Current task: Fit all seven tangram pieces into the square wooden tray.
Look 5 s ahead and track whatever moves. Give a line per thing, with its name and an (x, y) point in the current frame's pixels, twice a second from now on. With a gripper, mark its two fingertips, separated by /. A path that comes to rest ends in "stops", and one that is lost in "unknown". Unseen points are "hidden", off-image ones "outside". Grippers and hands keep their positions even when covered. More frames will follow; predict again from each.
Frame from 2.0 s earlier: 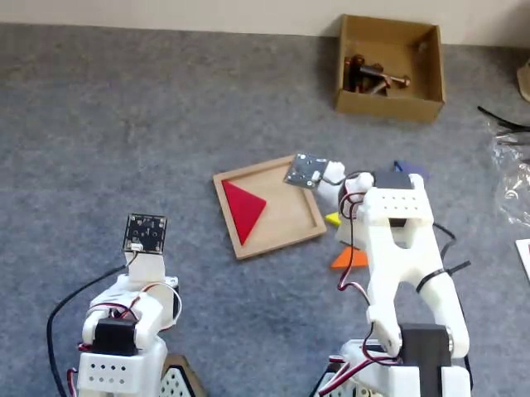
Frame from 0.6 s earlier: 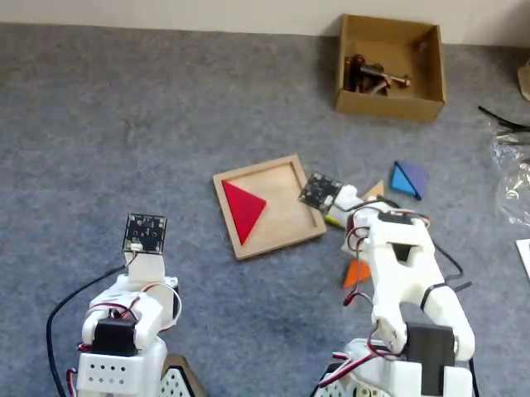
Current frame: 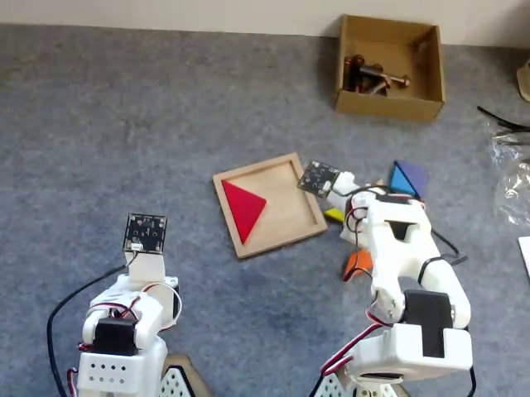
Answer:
yellow large triangle: (359, 224) (358, 233) (357, 241) (356, 250) (349, 238) (343, 229) (329, 212) (329, 210) (304, 212) (285, 211) (281, 208)
orange parallelogram: (363, 264) (361, 270) (360, 277) (359, 283) stops
right gripper: (354, 246)/(373, 212) (354, 251)/(372, 219) (353, 255)/(372, 227) (352, 259)/(371, 235) (344, 246)/(363, 224) (336, 237)/(356, 215) (322, 220)/(342, 198) (323, 219)/(343, 196) (298, 221)/(316, 197) (280, 221)/(297, 196) (276, 218)/(292, 192)

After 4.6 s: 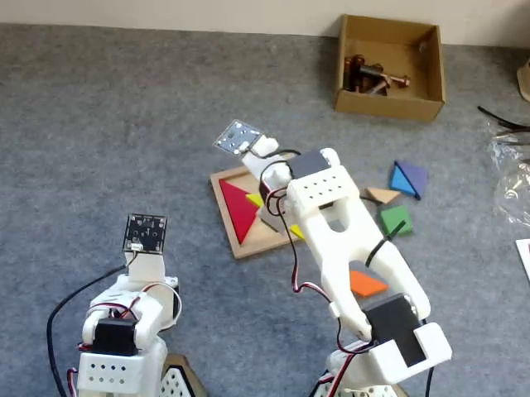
yellow large triangle: (282, 211) (280, 207) (279, 203) (277, 200) (279, 202) (284, 203) (269, 192) (262, 217) (268, 222) (272, 226) (270, 220)
right gripper: (277, 221)/(294, 195) (276, 217)/(292, 191) (274, 213)/(290, 187) (272, 210)/(289, 184) (274, 211)/(291, 186) (278, 213)/(295, 187) (266, 203)/(277, 176) (265, 230)/(261, 200) (271, 234)/(264, 205) (275, 238)/(268, 209) (274, 232)/(267, 202)

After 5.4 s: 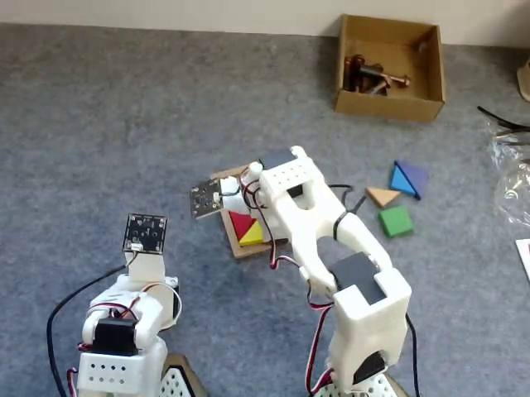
right gripper: (275, 234)/(268, 204) (276, 232)/(270, 200) (282, 228)/(276, 197) (337, 212)/(348, 190) (380, 198)/(405, 186) (378, 198)/(403, 191) (375, 197)/(401, 196) (373, 190)/(399, 191) (369, 209)/(395, 206) (365, 232)/(391, 224) (365, 258)/(389, 244)

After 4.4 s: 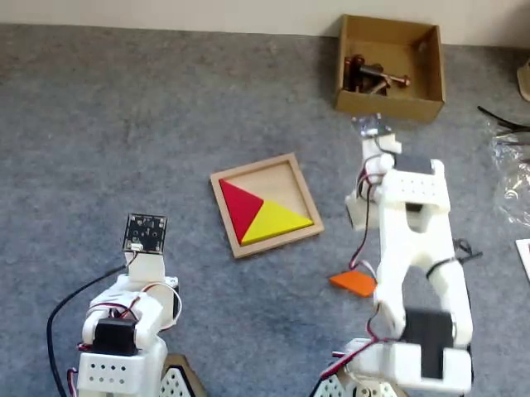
right gripper: (365, 227)/(392, 220) (365, 252)/(389, 240) (365, 278)/(387, 260) (364, 294)/(385, 272) (364, 294)/(385, 272) (360, 299)/(372, 272) (356, 301)/(362, 271) (355, 297)/(362, 268) stops

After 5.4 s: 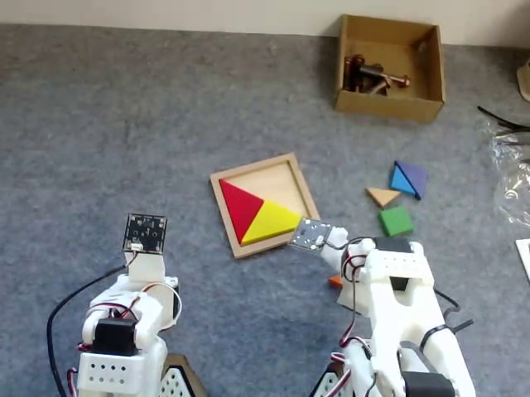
orange parallelogram: (358, 283) (358, 283) (363, 270) (361, 273) (355, 268) (342, 253) (321, 224) (300, 208) (284, 198) (276, 193) (273, 196)
right gripper: (353, 294)/(363, 273) (353, 294)/(363, 273) (358, 281)/(368, 261) (357, 283)/(367, 262) (350, 278)/(361, 257) (336, 262)/(347, 242) (316, 234)/(327, 214) (294, 218)/(306, 198) (278, 208)/(290, 188) (271, 203)/(282, 183) (268, 206)/(279, 186)

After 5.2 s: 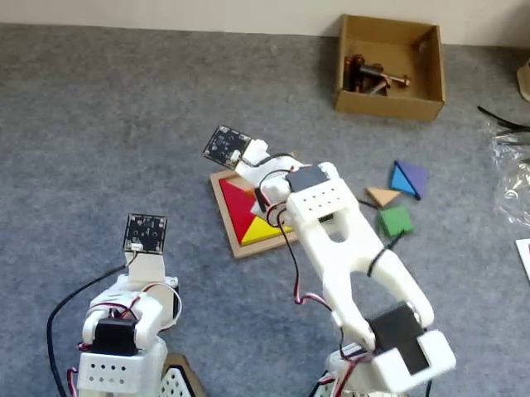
orange parallelogram: (272, 197) (273, 196) (275, 188) (280, 191) (285, 195) (289, 198) stops
right gripper: (267, 207)/(277, 187) (268, 206)/(279, 186) (269, 198)/(281, 178) (274, 201)/(286, 181) (279, 205)/(291, 185) (283, 208)/(295, 188) stops

